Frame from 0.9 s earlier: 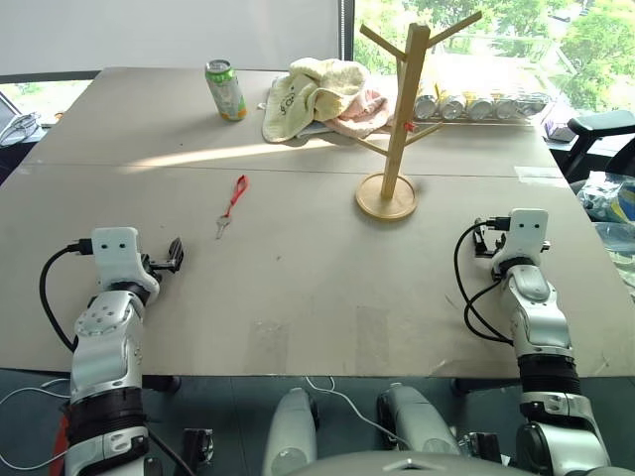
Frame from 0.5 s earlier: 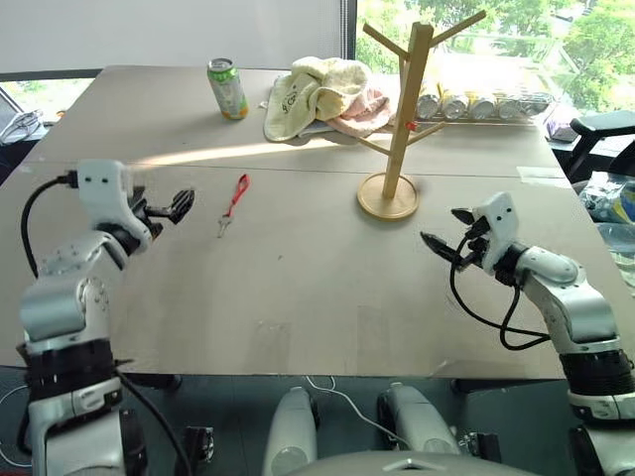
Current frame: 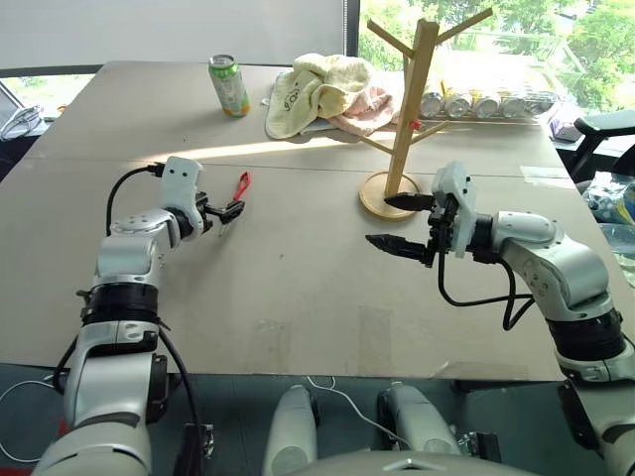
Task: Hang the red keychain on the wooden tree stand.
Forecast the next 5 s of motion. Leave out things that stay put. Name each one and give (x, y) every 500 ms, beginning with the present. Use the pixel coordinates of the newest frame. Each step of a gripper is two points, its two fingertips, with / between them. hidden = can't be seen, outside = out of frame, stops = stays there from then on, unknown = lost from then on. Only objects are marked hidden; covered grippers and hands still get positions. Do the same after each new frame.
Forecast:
red keychain with key: (235, 202) (241, 200) (243, 198) (245, 177) (316, 154) (383, 150) (411, 149) (414, 147) (414, 144) (416, 143) (411, 146)
left gripper: (244, 202)/(203, 194) (257, 196)/(224, 187) (250, 190)/(240, 186) (247, 175)/(243, 171) (313, 152)/(309, 146) (377, 147)/(373, 141) (406, 143)/(403, 138) (408, 141)/(405, 136) (408, 137)/(405, 131) (410, 135)/(407, 129) (405, 143)/(403, 138)
right gripper: (365, 237)/(384, 200) (363, 234)/(382, 196) (365, 229)/(386, 192) (379, 213)/(407, 179) (402, 195)/(442, 165) (425, 194)/(476, 167) (431, 196)/(486, 171) (429, 195)/(483, 170) (428, 188)/(483, 163) stops

